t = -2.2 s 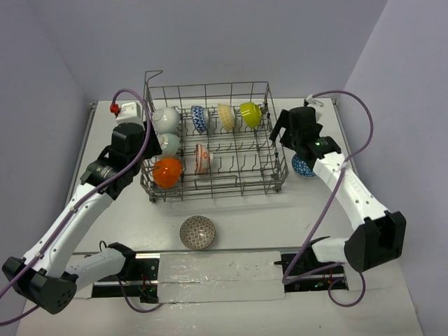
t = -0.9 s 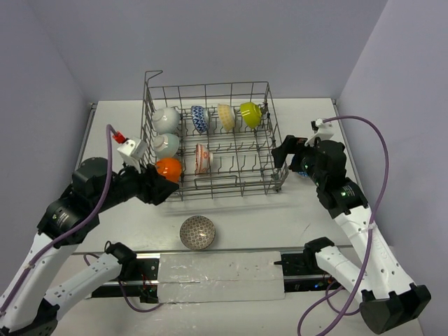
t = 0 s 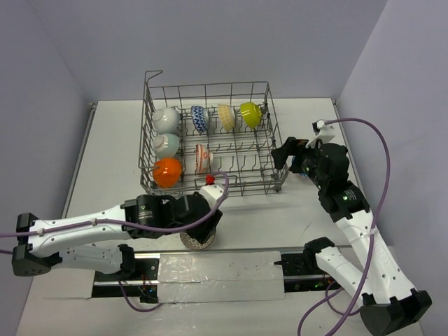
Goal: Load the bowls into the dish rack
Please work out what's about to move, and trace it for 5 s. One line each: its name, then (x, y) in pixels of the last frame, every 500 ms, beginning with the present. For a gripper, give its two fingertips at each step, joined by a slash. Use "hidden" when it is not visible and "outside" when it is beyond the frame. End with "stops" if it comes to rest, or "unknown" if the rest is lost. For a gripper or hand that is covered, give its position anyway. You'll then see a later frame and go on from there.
brown patterned bowl: (197, 232) (197, 232) (197, 232) (197, 232) (197, 232) (197, 232) (195, 232) (196, 236) (205, 215) (215, 175) (224, 140)
robot's left gripper: (204, 221)/(215, 231) (201, 239)/(213, 249) (197, 241)/(209, 250) (198, 243)/(210, 252) (200, 244)/(209, 251) (200, 245)/(206, 250) (199, 243)/(203, 246) (210, 245)/(210, 245) (222, 242)/(222, 242) (207, 185)/(207, 185) (231, 144)/(231, 144)
robot's right gripper: (272, 150)/(295, 151) (274, 151)/(296, 151) (278, 149)/(301, 150) (281, 149)/(304, 151) stops

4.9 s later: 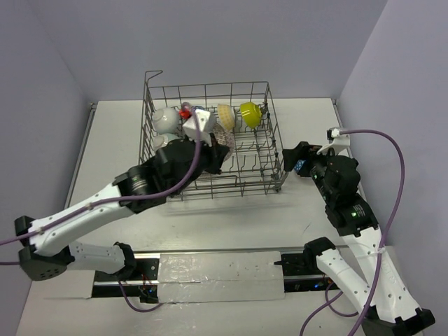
brown patterned bowl: (223, 143) (232, 136) (243, 141) (244, 143) (244, 143) (243, 142) (240, 145) (239, 146) (237, 147) (235, 148) (236, 151)
robot's left gripper: (227, 146)/(227, 146) (236, 132)/(236, 132) (244, 139)/(244, 139) (242, 140)/(242, 140) (242, 141)/(242, 141) (241, 139)/(241, 139) (236, 141)/(236, 141) (233, 143)/(233, 143) (230, 145)/(230, 145) (224, 149)/(224, 149) (222, 152)/(223, 152)
robot's right gripper: (283, 149)/(306, 151) (282, 151)/(305, 152) (281, 151)/(304, 153) (280, 151)/(303, 153) (279, 152)/(301, 153) (277, 152)/(299, 153) (276, 153)/(298, 154) (275, 153)/(297, 154) stops

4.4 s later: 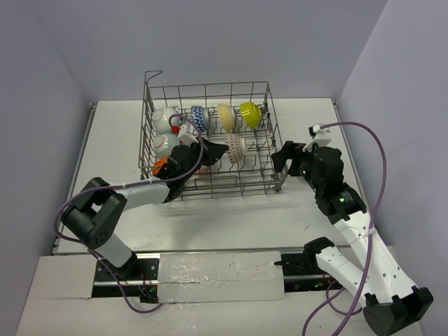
brown patterned bowl: (235, 148) (236, 150) (237, 153) (237, 155) (237, 155) (237, 155) (237, 155) (236, 155) (234, 155) (227, 157) (225, 158)
robot's left gripper: (226, 146)/(226, 146) (223, 151)/(223, 151) (224, 152)/(225, 151) (221, 140)/(223, 139) (194, 147)/(197, 146) (179, 151)/(183, 150) (176, 155)/(180, 155) (172, 156)/(176, 156) (171, 157)/(176, 156) stops
robot's right gripper: (273, 154)/(295, 155) (272, 154)/(294, 155) (267, 157)/(289, 157) (255, 154)/(276, 152) (242, 150)/(262, 150) (235, 145)/(253, 145) (231, 150)/(249, 150) (229, 150)/(247, 150) (226, 148)/(242, 149) (220, 148)/(235, 148) (216, 147)/(230, 147)

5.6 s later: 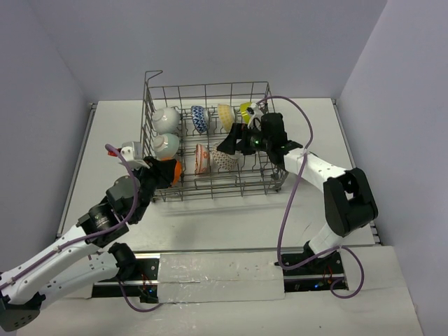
robot's left gripper: (170, 160)/(175, 159) (172, 161)/(177, 160) (173, 161)/(178, 161) (167, 160)/(172, 159) (168, 160)/(173, 159) (202, 151)/(206, 151) (272, 135)/(277, 136) (311, 149)/(317, 153) (311, 164)/(318, 171) (309, 167)/(318, 176) (306, 170)/(315, 180)
robot's right gripper: (217, 148)/(232, 148) (225, 151)/(243, 150) (227, 145)/(246, 143) (205, 151)/(223, 146) (201, 155)/(220, 148) (258, 123)/(286, 123) (315, 138)/(342, 149) (340, 147)/(364, 164) (348, 151)/(370, 169) stops

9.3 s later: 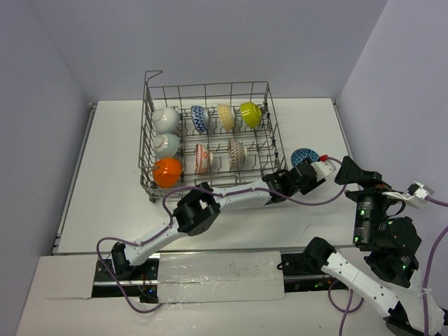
blue triangle-patterned bowl: (305, 161) (305, 161) (304, 161) (303, 161) (301, 160) (299, 160) (296, 161) (295, 165) (295, 171) (296, 175) (297, 176)
robot's left gripper: (305, 170)/(313, 180) (306, 171)/(312, 180) (306, 170)/(311, 177) (304, 173)/(307, 178) (303, 173)/(305, 176) (304, 172)/(305, 173) (305, 172)/(305, 172) (306, 175)/(306, 175) (306, 181)/(306, 181) (306, 188)/(306, 188) (305, 187)/(307, 191)

